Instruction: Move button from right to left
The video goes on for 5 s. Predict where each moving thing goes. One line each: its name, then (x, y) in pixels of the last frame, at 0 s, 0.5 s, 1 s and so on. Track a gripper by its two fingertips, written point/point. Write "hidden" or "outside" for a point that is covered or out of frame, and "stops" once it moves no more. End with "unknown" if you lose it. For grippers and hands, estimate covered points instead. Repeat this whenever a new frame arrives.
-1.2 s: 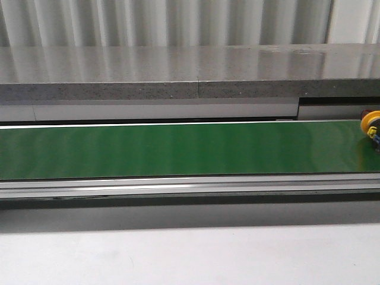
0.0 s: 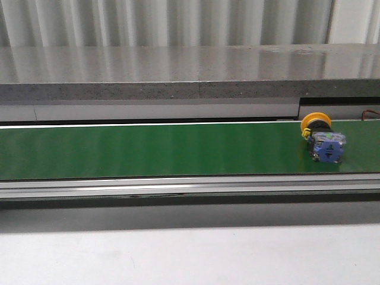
yellow push button with blue base: (323, 138) (301, 138) (278, 139) (254, 140) (226, 140) (195, 141) (164, 141) (140, 142) (121, 142) (105, 128) (57, 74)
robot's left gripper: outside outside outside outside outside outside (3, 99)/(60, 94) (97, 114)/(146, 116) (110, 153)/(154, 159) (108, 160)/(130, 165) outside/(18, 80)

